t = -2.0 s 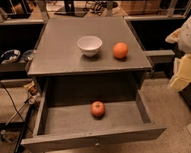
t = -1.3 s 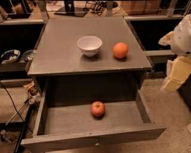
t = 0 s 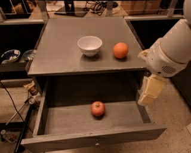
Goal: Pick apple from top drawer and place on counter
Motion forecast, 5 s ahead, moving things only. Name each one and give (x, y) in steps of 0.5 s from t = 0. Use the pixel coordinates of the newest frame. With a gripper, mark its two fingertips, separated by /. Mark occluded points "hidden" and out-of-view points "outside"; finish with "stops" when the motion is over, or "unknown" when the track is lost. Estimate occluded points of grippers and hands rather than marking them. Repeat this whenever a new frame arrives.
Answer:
robot gripper: (141, 104)/(139, 56) (134, 108)/(130, 62) (127, 112)/(122, 68) (121, 115)/(117, 73) (115, 118)/(111, 78) (107, 118)/(105, 82) (102, 117)/(101, 82) (101, 119)/(100, 84) (96, 124)/(96, 91) (97, 124)/(97, 92) (98, 125)/(98, 94)

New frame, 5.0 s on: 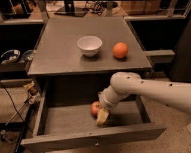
red apple: (98, 109) (98, 109) (98, 108) (98, 110) (98, 109) (99, 108) (99, 105) (97, 99) (96, 92) (96, 93) (96, 91)
robot gripper: (98, 125)/(98, 94) (97, 121)/(97, 98) (96, 117)/(96, 102) (96, 119)/(96, 103) (96, 119)/(97, 103) (97, 118)/(97, 100) (98, 116)/(98, 97) (95, 109)/(95, 91) (94, 102)/(94, 84) (94, 103)/(94, 84) (94, 102)/(94, 82)

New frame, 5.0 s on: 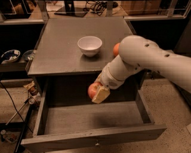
red apple: (96, 91) (94, 82) (93, 77) (87, 72) (81, 66) (75, 61) (70, 57) (67, 52) (63, 47) (59, 49) (56, 50)
robot gripper: (94, 102)/(94, 82) (91, 93)/(92, 74) (90, 88)/(91, 68) (85, 82)/(85, 63) (79, 76)/(79, 57) (74, 71)/(74, 52) (69, 67)/(68, 48) (66, 62)/(65, 44) (62, 56)/(61, 38) (59, 57)/(57, 40) (56, 58)/(54, 42)

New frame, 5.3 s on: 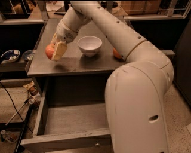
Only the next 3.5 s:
red apple: (53, 52) (53, 52) (50, 52) (50, 54) (49, 56) stops
robot gripper: (53, 59)/(52, 43) (53, 59)/(51, 43) (51, 59)/(48, 43) (50, 61)/(48, 45) (49, 63)/(47, 47) (49, 65)/(47, 49) stops

